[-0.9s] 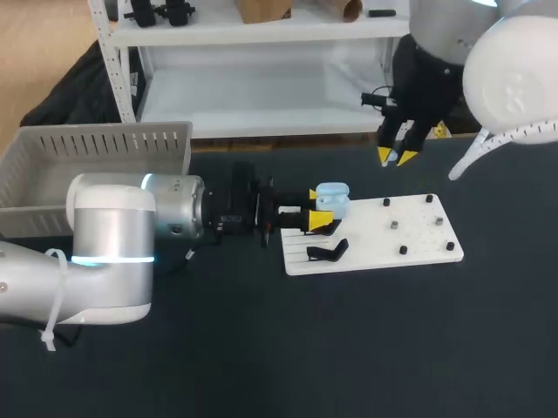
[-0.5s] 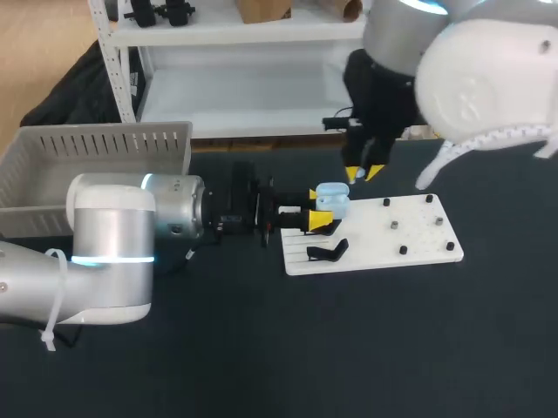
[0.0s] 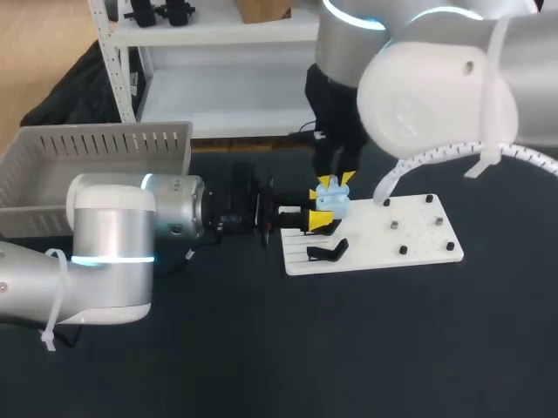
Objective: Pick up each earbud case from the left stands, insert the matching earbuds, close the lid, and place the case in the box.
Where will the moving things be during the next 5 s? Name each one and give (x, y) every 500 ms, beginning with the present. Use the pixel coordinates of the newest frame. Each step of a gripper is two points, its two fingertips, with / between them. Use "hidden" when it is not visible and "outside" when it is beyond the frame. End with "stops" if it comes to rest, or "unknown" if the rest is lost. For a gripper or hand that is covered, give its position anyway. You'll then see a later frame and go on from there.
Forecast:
light blue earbud case: (332, 201) (332, 201) (332, 201) (332, 201) (332, 201) (332, 201) (332, 201) (332, 201) (332, 203) (318, 198) (296, 185)
light blue earbud: (333, 184) (330, 191) (329, 192) (328, 192) (327, 194) (327, 196) (327, 197) (327, 197) (327, 197) hidden hidden
robot's left gripper: (332, 204)/(332, 214) (332, 204)/(332, 214) (332, 204)/(332, 214) (332, 204)/(332, 214) (332, 204)/(332, 214) (332, 204)/(332, 214) (332, 204)/(332, 214) (332, 204)/(332, 214) (332, 204)/(332, 214) (330, 203)/(330, 213) (263, 170)/(265, 179)
robot's right gripper: (329, 184)/(339, 182) (326, 192)/(336, 190) (324, 196)/(334, 194) (324, 194)/(333, 192) (323, 195)/(333, 193) (322, 197)/(333, 195) (312, 181)/(360, 173) (337, 172)/(391, 169) (341, 189)/(395, 186) (346, 163)/(402, 164) (362, 167)/(419, 170)

